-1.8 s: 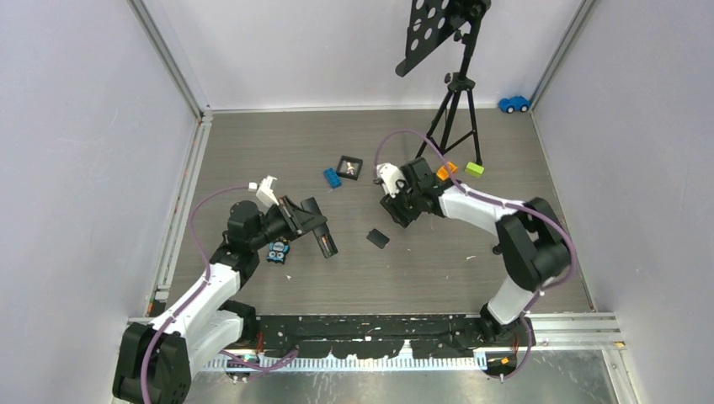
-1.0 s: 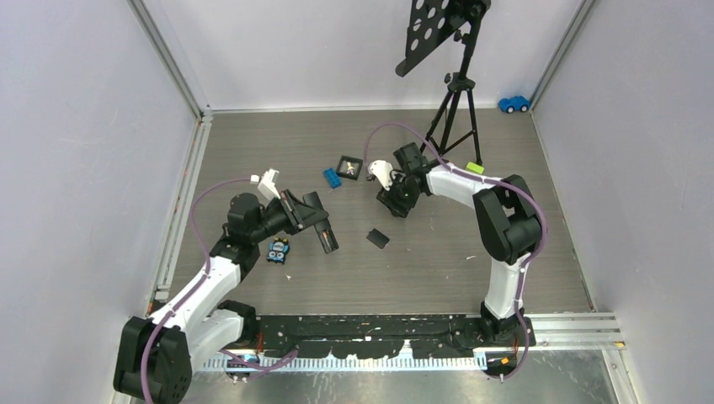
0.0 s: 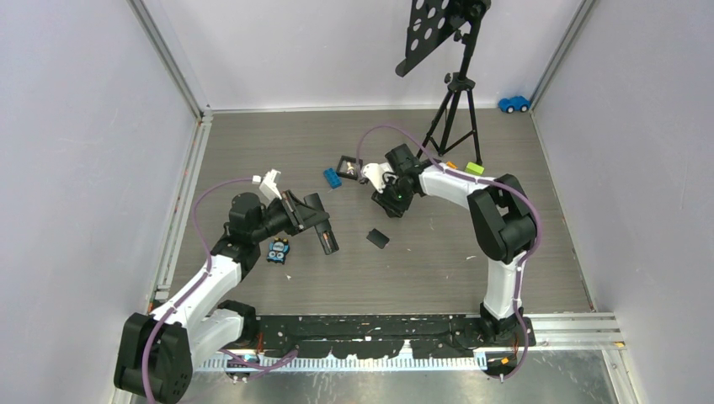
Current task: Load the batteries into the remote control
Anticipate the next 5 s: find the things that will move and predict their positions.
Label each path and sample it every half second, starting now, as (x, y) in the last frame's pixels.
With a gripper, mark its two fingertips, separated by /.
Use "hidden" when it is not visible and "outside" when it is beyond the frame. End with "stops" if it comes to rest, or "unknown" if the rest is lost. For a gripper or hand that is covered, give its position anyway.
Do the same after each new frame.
black remote control: (320, 223) (325, 221) (330, 219) (332, 217) (330, 215) (329, 214) (327, 211) (325, 206) (323, 202) stops
small battery: hidden hidden hidden (342, 231) (339, 230) (338, 230) (338, 225) (337, 218) (337, 212) stops
robot's left gripper: (325, 215)/(327, 214) (327, 214)/(329, 213) (337, 210)/(339, 208) (336, 208)/(337, 207) (335, 205)/(335, 204) (333, 205)/(334, 203) (333, 206)/(333, 204) (332, 205)/(333, 204) (328, 194)/(327, 192) (324, 187)/(323, 185) (322, 188)/(321, 186)
robot's right gripper: (390, 215)/(394, 207) (392, 211)/(393, 210) (357, 210)/(358, 209) (345, 230)/(346, 230) (345, 230)/(346, 229) (344, 232)/(347, 230) (342, 235)/(347, 232) (335, 233)/(349, 225) (348, 216)/(364, 215) (342, 201)/(351, 205) (339, 202)/(345, 207)

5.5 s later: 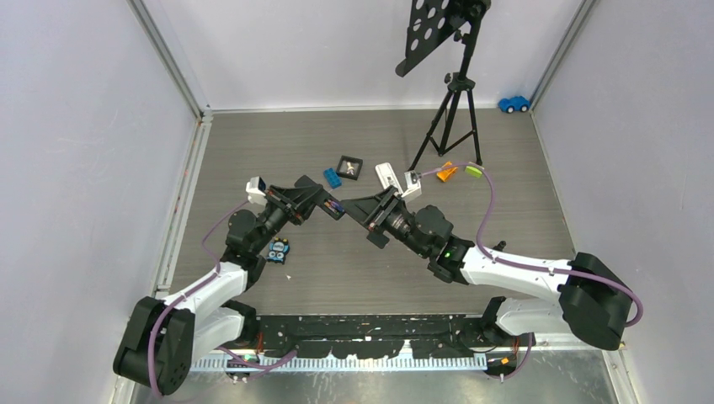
black remote control: (320, 198) (318, 198) (318, 198) (319, 201) (321, 208) (323, 215) (325, 219) (327, 222) (328, 225) (317, 233) (312, 239)
small battery: (335, 206) (333, 206) (332, 206) (333, 211) (333, 220) (333, 228) hidden hidden hidden (327, 250) (325, 254)
robot's left gripper: (322, 188)/(321, 185) (322, 188)/(321, 185) (322, 188)/(321, 186) (322, 188)/(322, 186) (327, 198)/(327, 197) (329, 207)/(330, 206) (329, 210)/(330, 208) (325, 211)/(330, 205) (325, 210)/(326, 209) (309, 220)/(311, 218) (306, 226)/(308, 225)
robot's right gripper: (341, 202)/(344, 206) (339, 203)/(342, 207) (338, 203)/(340, 206) (338, 205)/(341, 206) (349, 208)/(365, 211) (343, 229)/(358, 223) (323, 240)/(339, 228) (330, 240)/(339, 232) (335, 253)/(350, 235) (365, 238)/(385, 224) (374, 244)/(390, 231)

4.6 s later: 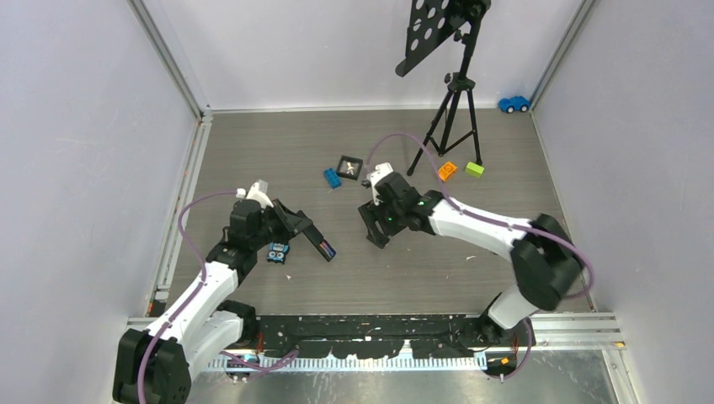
black remote control: (315, 235) (312, 239) (313, 239) (321, 232) (325, 228) (326, 228) (326, 230) (326, 232) (327, 233) (330, 236) (334, 239)
black battery cover: (378, 238) (378, 238) (378, 238) (373, 235) (354, 237) (340, 243) (338, 245) (337, 248) (338, 250) (342, 252) (345, 255)
robot's left gripper: (307, 222)/(309, 221) (306, 226)/(308, 225) (306, 226)/(308, 225) (316, 217)/(318, 216) (319, 213)/(320, 212) (320, 214)/(321, 213) (320, 216)/(321, 215) (320, 218)/(322, 217) (321, 218)/(323, 217) (321, 219)/(323, 218) (326, 225)/(327, 223)
robot's right gripper: (371, 236)/(390, 223) (375, 245)/(390, 232) (376, 246)/(386, 238) (375, 241)/(385, 234) (350, 243)/(359, 236) (342, 250)/(351, 242) (338, 253)/(347, 244) (338, 256)/(347, 248) (336, 257)/(345, 248) (336, 256)/(345, 247) (325, 251)/(336, 241)

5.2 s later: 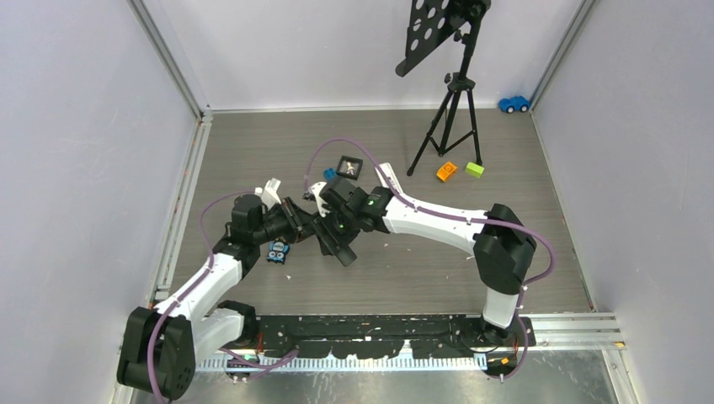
black remote control: (335, 240) (335, 241) (335, 234) (334, 226) (334, 222) (333, 217) (332, 211) (331, 207) (331, 207) (331, 208) (332, 215)
black battery cover: (346, 256) (347, 257) (348, 249) (348, 239) (348, 233) (348, 228) (347, 223) (347, 219) (346, 220) (345, 222) (345, 229)
robot's left gripper: (326, 225)/(328, 223) (328, 227)/(329, 225) (326, 222)/(328, 220) (325, 212)/(326, 210) (325, 209)/(325, 206) (324, 206)/(324, 203) (324, 199)/(324, 197) (322, 193)/(323, 191) (323, 189)/(323, 187) (324, 194)/(324, 192) (326, 203)/(326, 201)
robot's right gripper: (325, 251)/(336, 240) (326, 247)/(343, 234) (338, 228)/(359, 226) (344, 218)/(355, 227) (344, 214)/(353, 224) (345, 216)/(351, 225) (347, 216)/(349, 221) (345, 212)/(346, 216) (343, 211)/(345, 217) (344, 215)/(349, 223) (345, 214)/(355, 220)

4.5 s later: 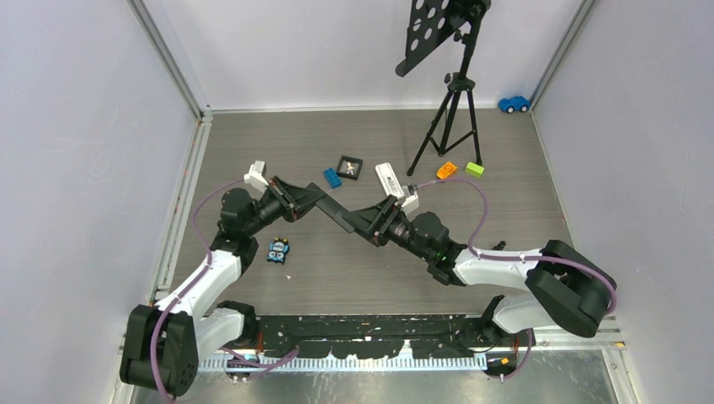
black remote control: (331, 208) (333, 216) (334, 224) (334, 226) (334, 227) (333, 227) (333, 228) (332, 230) (331, 232) (332, 238) (331, 241)
black battery cover: (345, 222) (345, 230) (346, 238) (346, 240) (346, 241) (346, 241) (344, 244) (343, 245) (343, 248) (343, 254) (352, 259)
robot's left gripper: (324, 194)/(324, 193) (326, 204)/(326, 201) (327, 211)/(328, 209) (327, 213)/(328, 211) (327, 214)/(328, 212) (327, 214)/(328, 213) (327, 216)/(328, 215) (326, 216)/(327, 214) (326, 219)/(327, 217) (326, 226)/(326, 224) (326, 227)/(327, 225)
robot's right gripper: (344, 215)/(350, 224) (346, 215)/(355, 220) (344, 233)/(361, 219) (342, 253)/(357, 234) (343, 248)/(351, 237) (344, 249)/(353, 239) (344, 257)/(352, 247) (341, 256)/(349, 247) (340, 259)/(348, 249) (337, 263)/(347, 252) (336, 265)/(348, 251)

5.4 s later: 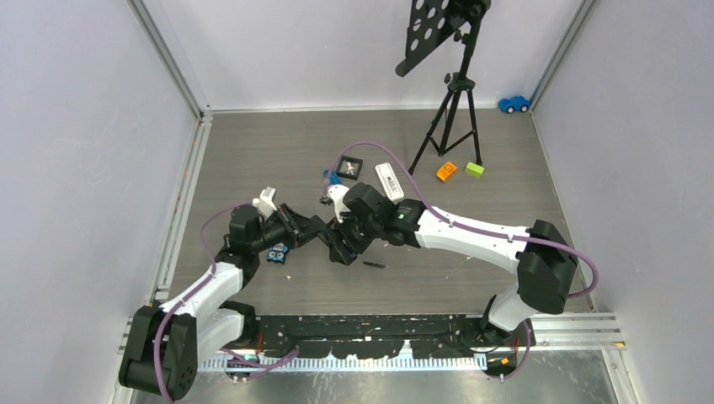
black remote control: (330, 240) (323, 249) (323, 250) (330, 247) (337, 244) (344, 241) stops
black battery cover: (374, 264) (387, 269) (387, 269) (388, 265) (389, 260) (392, 252) (395, 247) (390, 238) (377, 226) (365, 215) (355, 209)
small battery: hidden (335, 262) (336, 263) (343, 260) (351, 256) (358, 252) stops
robot's left gripper: (325, 227)/(326, 225) (315, 237)/(316, 235) (317, 237)/(318, 236) (322, 236)/(324, 234) (329, 233)/(331, 232) (341, 227)/(343, 225) (339, 230)/(348, 220) (329, 234)/(347, 216) (319, 237)/(340, 223) (343, 220)/(353, 213) (350, 217)/(351, 211)
robot's right gripper: (332, 258)/(346, 243) (359, 244)/(378, 236) (379, 270)/(386, 265) (381, 274)/(385, 271) (383, 267)/(383, 267) (391, 242)/(391, 242) (391, 239)/(391, 239) (389, 236)/(389, 236) (376, 225)/(376, 225) (362, 206)/(362, 206) (353, 202)/(353, 202)

